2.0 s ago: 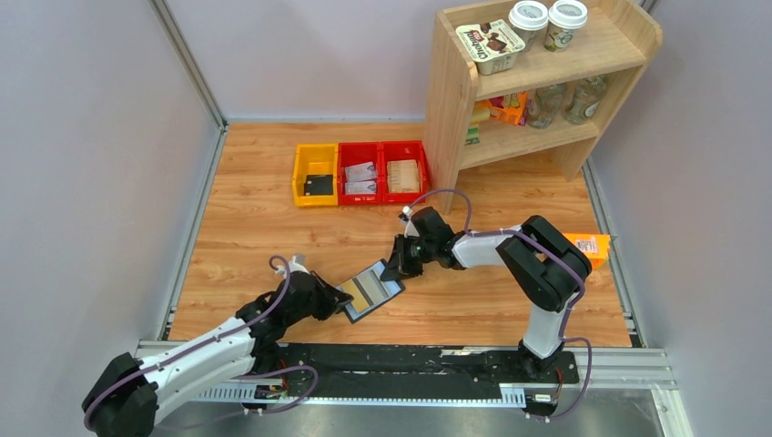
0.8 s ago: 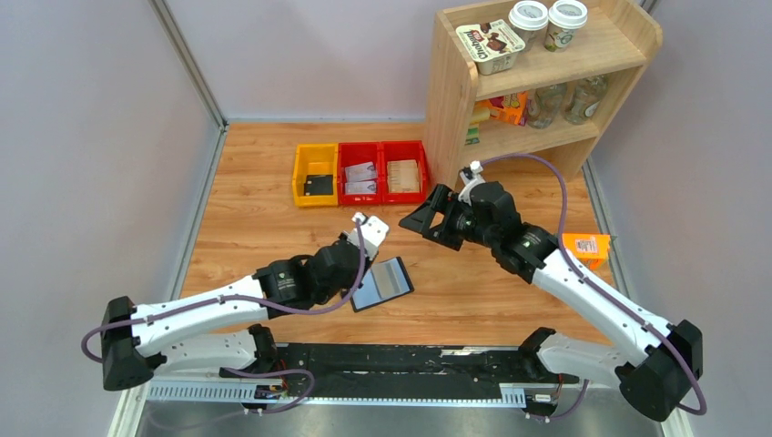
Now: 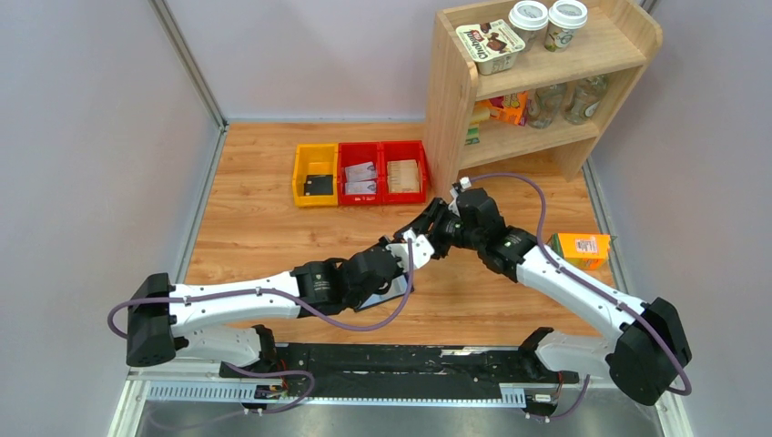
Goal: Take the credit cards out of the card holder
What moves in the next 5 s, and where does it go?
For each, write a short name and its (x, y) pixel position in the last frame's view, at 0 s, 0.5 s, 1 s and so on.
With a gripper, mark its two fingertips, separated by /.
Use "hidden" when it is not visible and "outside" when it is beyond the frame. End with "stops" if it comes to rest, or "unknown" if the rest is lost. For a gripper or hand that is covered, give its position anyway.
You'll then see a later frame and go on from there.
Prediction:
gold credit card: hidden (405, 235) (404, 229) (407, 221) (417, 219) (417, 220) (416, 222) (410, 204) (404, 184) stops
robot's left gripper: (393, 247)/(393, 247) (376, 232)/(391, 246) (368, 231)/(382, 232) (383, 233)/(390, 230) (373, 234)/(379, 232) (390, 224)/(395, 223) (404, 224)/(404, 224) (397, 196)/(397, 196) (395, 173)/(395, 173) (397, 182)/(400, 181) (383, 170)/(395, 167)
robot's right gripper: (396, 234)/(403, 243) (405, 240)/(405, 240) (413, 229)/(413, 229) (414, 223)/(414, 223) (426, 221)/(426, 221) (425, 224)/(425, 224) (424, 225)/(424, 225) (437, 225)/(451, 230) (459, 231)/(484, 236) stops

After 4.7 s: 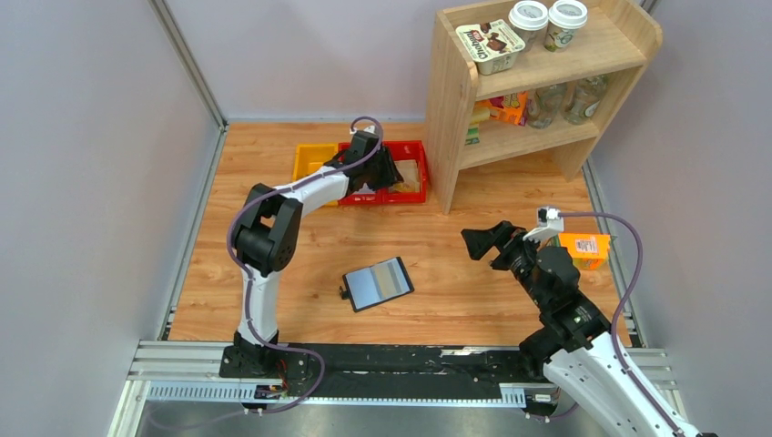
robot's left gripper: (392, 182)/(401, 179) (382, 180)/(394, 178) (364, 259)/(370, 259) (355, 283)/(358, 283) (353, 293)/(353, 292) (354, 292)/(354, 292) (351, 295)/(351, 295) (348, 294)/(348, 294) (340, 283)/(349, 279) (367, 282)/(377, 277) (370, 284)/(378, 278)
robot's right gripper: (464, 231)/(491, 236) (450, 240)/(477, 243) (411, 272)/(431, 271) (385, 277)/(402, 275) (387, 286)/(404, 283) (383, 287)/(396, 284) (372, 288)/(389, 283) (371, 284)/(389, 280) (392, 271)/(400, 269) (389, 271)/(395, 270) (387, 278)/(391, 278)

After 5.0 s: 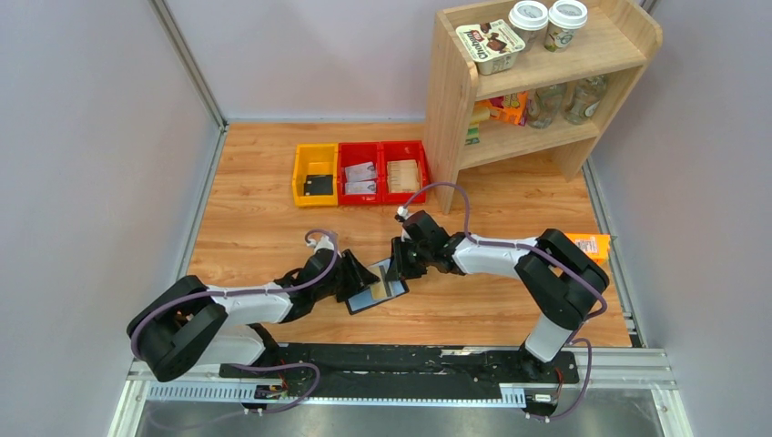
gold credit card: (379, 282) (378, 280) (376, 280) (374, 280) (366, 274) (364, 245) hidden hidden (410, 226) (415, 232) (421, 231)
robot's left gripper: (370, 284)/(378, 278) (374, 281)/(376, 280) (379, 280)/(381, 279) (376, 283)/(376, 283) (360, 287)/(360, 287) (362, 250)/(362, 250) (369, 239)/(369, 239) (389, 240)/(389, 240) (390, 243)/(392, 246) (366, 225)/(387, 235) (399, 239)/(413, 241)
robot's right gripper: (387, 278)/(391, 278) (386, 279)/(390, 279) (387, 279)/(391, 279) (387, 279)/(391, 279) (386, 278)/(390, 278) (387, 247)/(406, 249) (398, 224)/(419, 233) (388, 226)/(404, 238) (394, 235)/(394, 235) (416, 233)/(416, 233) (424, 229)/(424, 229)

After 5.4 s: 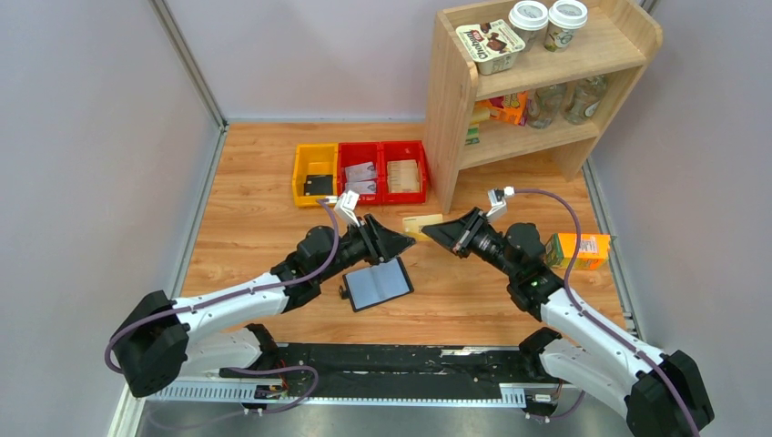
gold credit card: (422, 228) (425, 226) (406, 212) (399, 190) (402, 180) stops
robot's left gripper: (406, 239)/(414, 239) (411, 234)/(411, 234) (393, 218)/(393, 218) (393, 179)/(393, 179) (397, 183)/(403, 181) (380, 179)/(393, 177) (358, 263)/(367, 262) (347, 291)/(354, 290) (351, 293)/(357, 292) (358, 291)/(365, 290) (302, 247)/(326, 240)
robot's right gripper: (424, 227)/(424, 227) (425, 226)/(425, 226) (439, 228)/(453, 237) (471, 229)/(497, 239) (478, 230)/(507, 240) (459, 235)/(488, 240) (410, 264)/(435, 263) (381, 281)/(407, 275) (391, 286)/(399, 283) (391, 278)/(403, 275) (468, 221)/(504, 229)

